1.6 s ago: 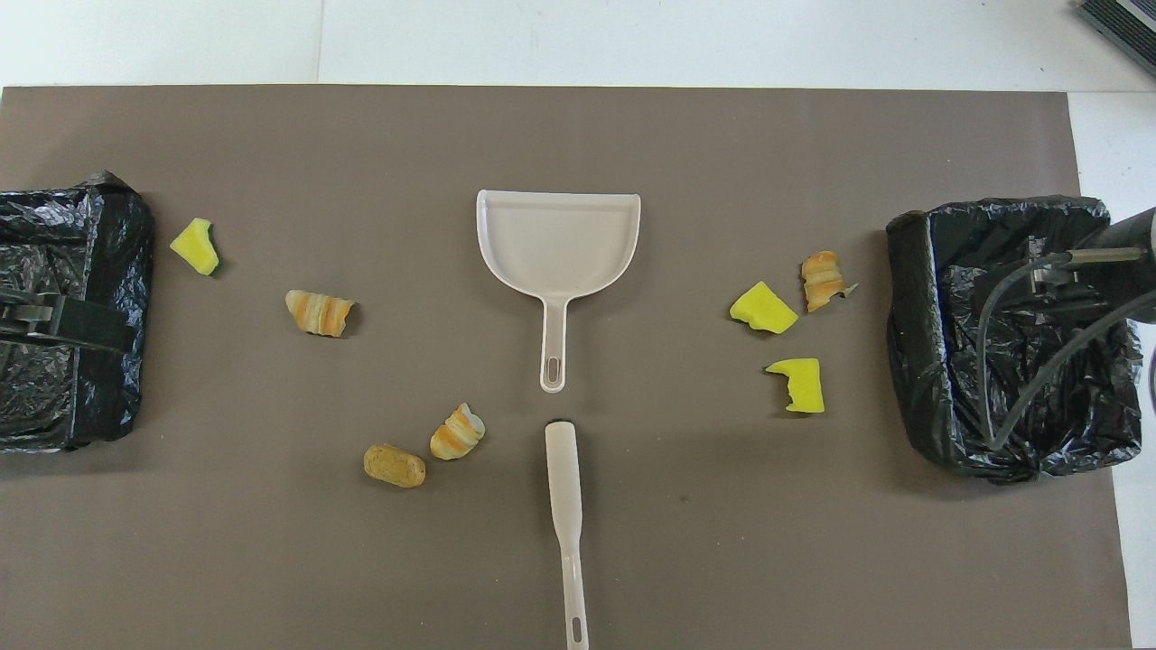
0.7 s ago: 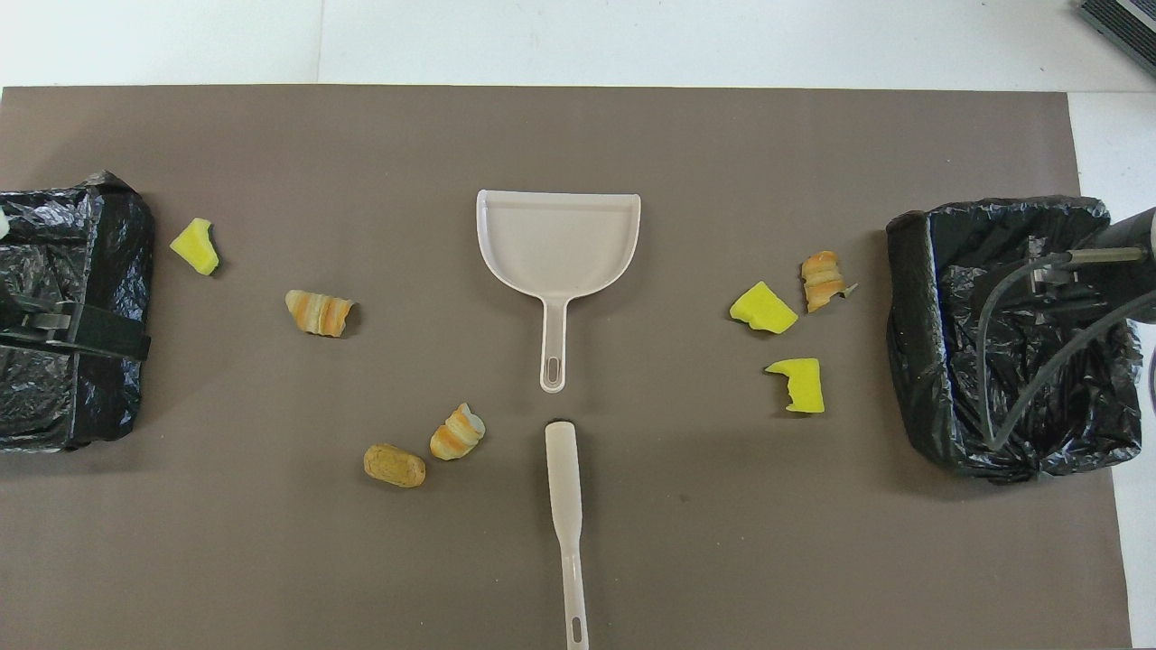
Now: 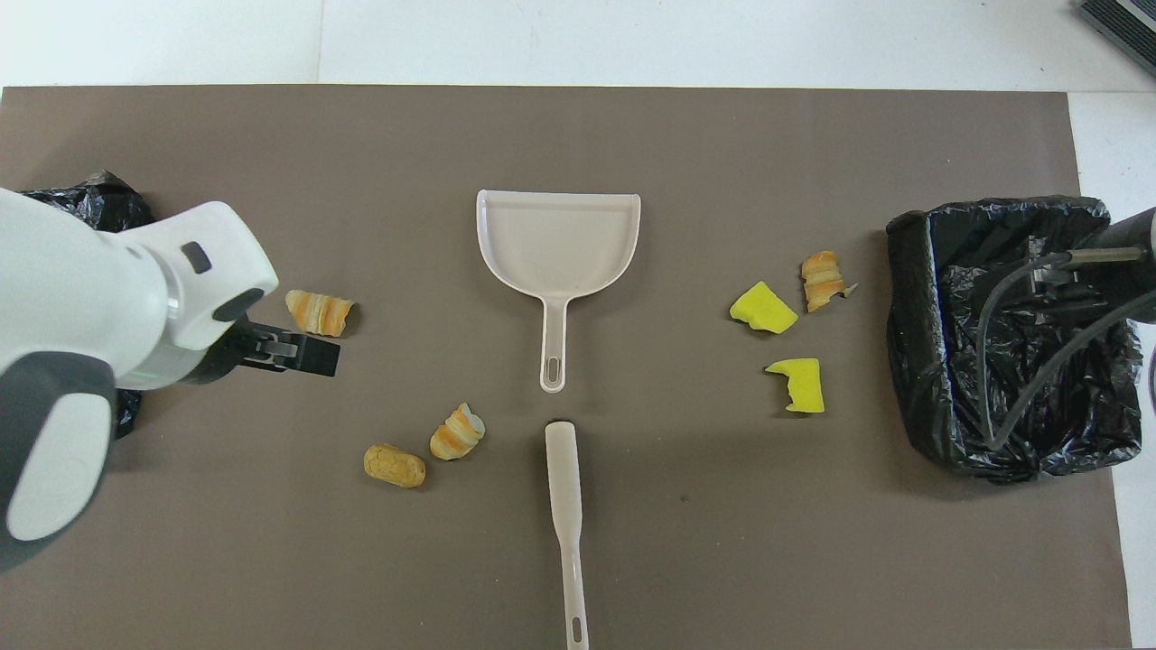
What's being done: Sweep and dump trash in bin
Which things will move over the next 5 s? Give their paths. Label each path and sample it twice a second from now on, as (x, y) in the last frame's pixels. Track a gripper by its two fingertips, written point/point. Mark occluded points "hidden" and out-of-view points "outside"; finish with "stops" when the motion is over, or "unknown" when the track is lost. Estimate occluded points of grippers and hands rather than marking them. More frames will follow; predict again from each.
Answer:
beige hand brush: (567, 527) (567, 527) (567, 527) (567, 527) (565, 528) (541, 531) (453, 524) (354, 474) (284, 415) (224, 361) (183, 328)
robot's left gripper: (317, 357)/(227, 341) (470, 425)/(389, 410) (570, 520)/(498, 506) (602, 582)/(533, 568) (585, 577)/(549, 571) (554, 560)/(535, 558) (468, 579)/(446, 581) (371, 528)/(349, 533) (293, 448)/(271, 452) (240, 405)/(218, 410) (189, 370)/(167, 373)
robot's right gripper: (1079, 305)/(979, 305) (1047, 307)/(949, 310) (937, 294)/(844, 296) (781, 277)/(701, 276) (675, 296)/(601, 290) (600, 311)/(531, 303) (578, 329)/(512, 321) (569, 341)/(525, 336) (566, 335)/(532, 331) (561, 337)/(540, 334) (589, 347)/(566, 350)

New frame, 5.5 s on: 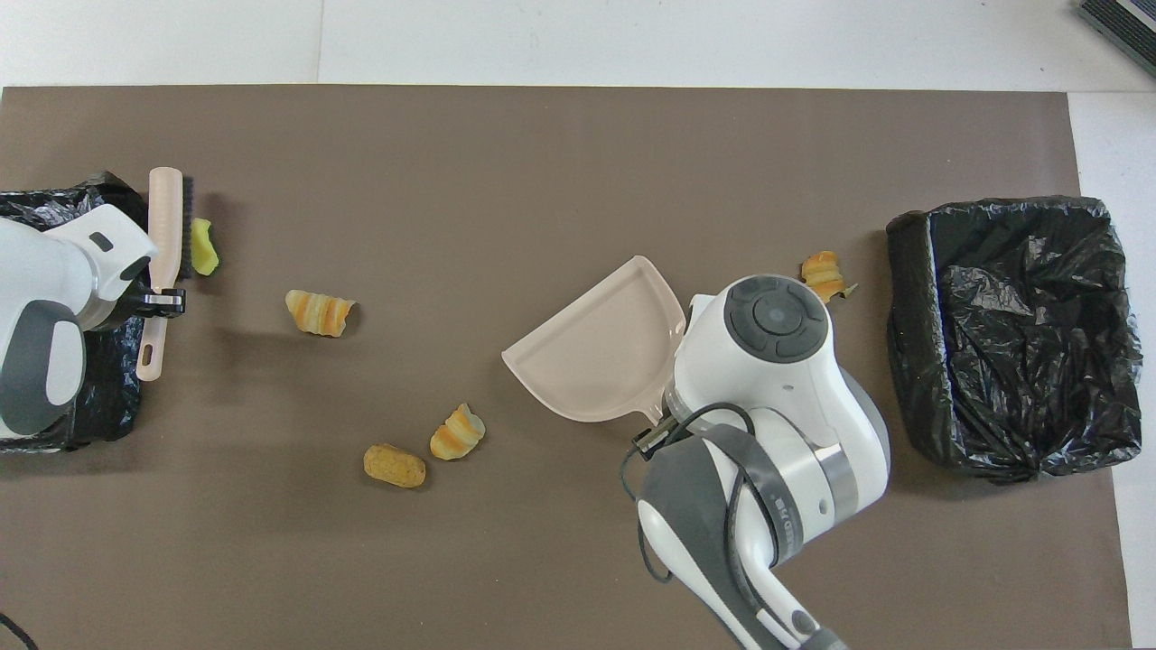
beige dustpan: (612, 356) (595, 443) (603, 476) (604, 454) (580, 448) (570, 448) (567, 447) (562, 447) (552, 453) (543, 459) (540, 463)
beige hand brush: (163, 265) (264, 290) (295, 306) (281, 306) (384, 338) (401, 407) (351, 408) (314, 377) (384, 408) (449, 438) (466, 457)
small yellow sponge wedge: (195, 246) hidden (331, 289) (325, 289) (419, 322) (457, 380) (461, 403) (463, 406) (475, 435) (492, 467) (528, 506)
long striped croissant piece: (320, 312) (324, 314) (388, 347) (401, 354) (401, 354) (401, 354) (401, 354) (408, 358) (447, 383) (487, 409) (527, 438)
short striped croissant piece: (457, 433) (457, 433) (457, 433) (457, 433) (457, 433) (458, 437) (459, 439) (458, 441) (456, 454) (453, 466) hidden
robot's left gripper: (165, 307)/(144, 307) (252, 322)/(233, 321) (320, 353)/(299, 353) (261, 348)/(242, 347) (374, 376)/(355, 374) (415, 470)/(396, 466) (305, 438)/(287, 434) (294, 417)/(278, 413) (367, 439)/(351, 433) (443, 481)/(426, 474) (471, 497)/(452, 493)
robot's right gripper: (683, 425)/(664, 438) (675, 501)/(661, 520) (701, 520)/(690, 541) (700, 484)/(691, 506) (679, 479)/(669, 500) (661, 482)/(651, 503) (658, 480)/(648, 501) (657, 479)/(647, 500) (648, 480)/(639, 501) stops

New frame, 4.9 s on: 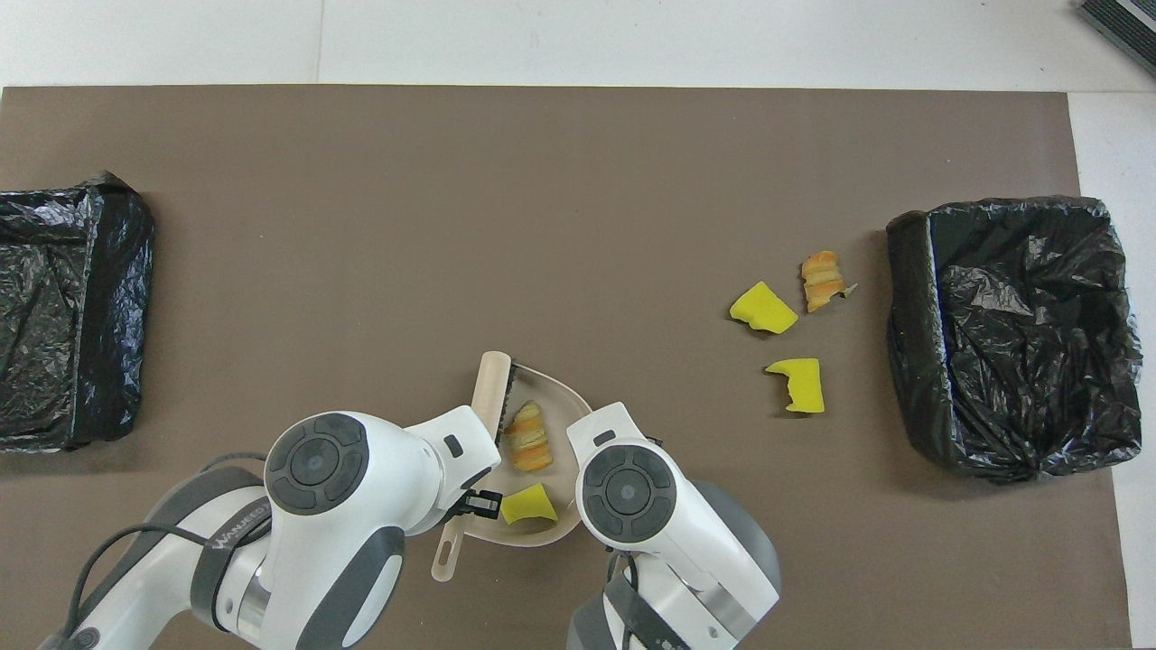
beige hand brush: (477, 459) (384, 446) (327, 474) (406, 490) (476, 494) (443, 479) (391, 508) (423, 535) (489, 552) (451, 515) (390, 464)
small yellow sponge wedge: (527, 506) (529, 513) (538, 527) (538, 527) (538, 527) (538, 527) (538, 526) (540, 518) (561, 507) (565, 499) (563, 487)
long striped croissant piece: (527, 437) (524, 444) (524, 460) (524, 460) (546, 467) (556, 459) (556, 457) (553, 451) hidden hidden hidden
short striped croissant piece: hidden (446, 478) (446, 484) (456, 494) (452, 486) (454, 487) (452, 487) (462, 487) (522, 492) (527, 483) (525, 470)
golden oval bread roll: hidden (394, 466) (392, 464) (437, 462) (498, 469) (508, 451) (507, 450) (507, 442) (526, 432) (526, 417) (526, 403)
robot's left gripper: (474, 500)/(455, 496) (399, 483)/(378, 487) (343, 507)/(322, 514) (422, 527)/(403, 530) (495, 541)/(476, 543) (460, 515)/(440, 519) (398, 551)/(378, 553) (429, 579)/(410, 580) (519, 620)/(500, 618) (452, 549)/(433, 550) (407, 511)/(388, 513)

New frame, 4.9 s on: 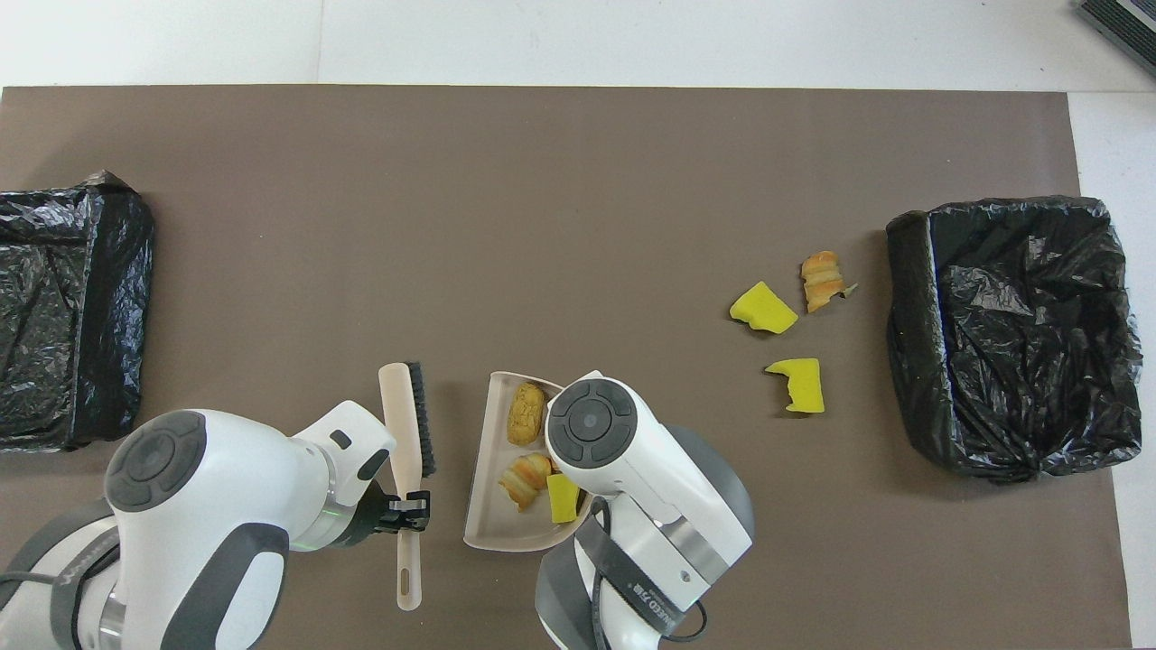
beige dustpan: (544, 466) (540, 428) (674, 368) (830, 332) (1000, 344) (1127, 362) (1148, 354) (1148, 340) (1139, 317) (1129, 301) (1119, 315)
beige hand brush: (406, 475) (346, 434) (397, 466) (454, 503) (493, 533) stops
small yellow sponge wedge: (564, 497) (562, 463) (693, 406) (848, 373) (1013, 385) (1122, 402) (1109, 390) (1108, 375) (1078, 354) (1050, 340) (1039, 352)
long striped croissant piece: hidden (564, 408) (694, 347) (846, 309) (1008, 318) (1114, 334) (1034, 340) (997, 345) stops
short striped croissant piece: (526, 480) (522, 441) (648, 386) (795, 353) (954, 365) (1067, 382) (991, 375) (959, 371) stops
golden oval bread roll: (526, 413) (527, 376) (654, 314) (802, 276) (959, 285) (1071, 306) (995, 317) (959, 320) stops
robot's left gripper: (420, 519)/(400, 522) (363, 478)/(342, 481) (365, 483)/(345, 486) (484, 551)/(464, 552) (502, 576)/(482, 576) (509, 552)/(456, 556) (449, 428)/(378, 439) (309, 363)/(233, 361) (205, 342)/(119, 330) (167, 316)/(72, 307) (162, 309)/(64, 303)
robot's right gripper: (643, 468)/(640, 491) (641, 442)/(636, 465) (758, 375)/(753, 398) (961, 328)/(958, 353) outside outside outside outside outside outside outside

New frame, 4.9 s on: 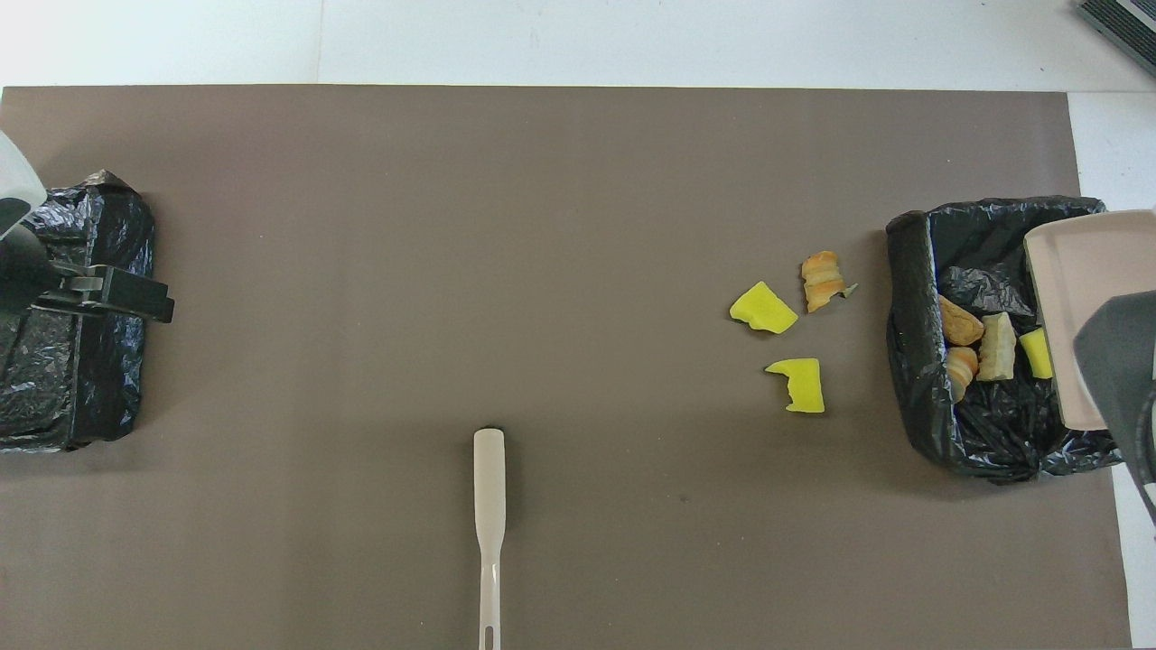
beige dustpan: (1131, 318) (1038, 298) (877, 271) (720, 251) (579, 257) (543, 266) (528, 270) stops
robot's right gripper: outside outside (984, 349)/(960, 366) (743, 350)/(717, 354) (597, 356)/(572, 356) (553, 360)/(530, 360) (544, 356)/(523, 356) (543, 353)/(521, 353) (564, 362)/(508, 362) (537, 504)/(476, 505) (538, 583)/(483, 584)

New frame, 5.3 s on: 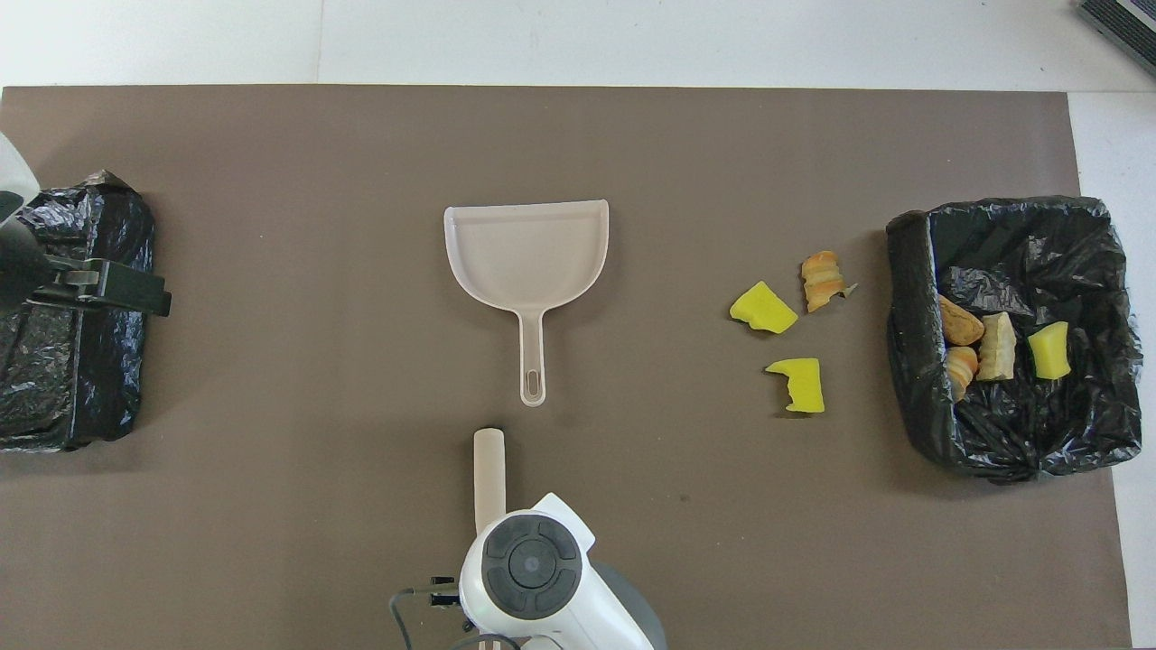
beige dustpan: (527, 271) (527, 271) (527, 271) (527, 271) (527, 271) (527, 271) (534, 271) (544, 271) (511, 249) (491, 268) (491, 291)
beige hand brush: (489, 534) (489, 534) (490, 534) (507, 531) (577, 509) hidden hidden (849, 424) (840, 429) stops
robot's left gripper: (159, 302)/(60, 298) (159, 302)/(60, 298) (159, 302)/(60, 298) (180, 296)/(81, 290) (332, 273)/(244, 263) (487, 285)/(413, 285) (557, 352)/(491, 342) (543, 361)/(517, 357) (495, 328)/(471, 320) (437, 334)/(418, 318) (394, 345)/(384, 323)
robot's right gripper: (522, 595)/(468, 596) (522, 602)/(474, 604) (509, 601)/(478, 602) (511, 600)/(492, 601) (583, 576)/(563, 575) (686, 520)/(665, 517) (790, 463)/(769, 459) (835, 474)/(813, 468) (811, 483)/(792, 473) (788, 485)/(771, 473) (820, 477)/(802, 467)

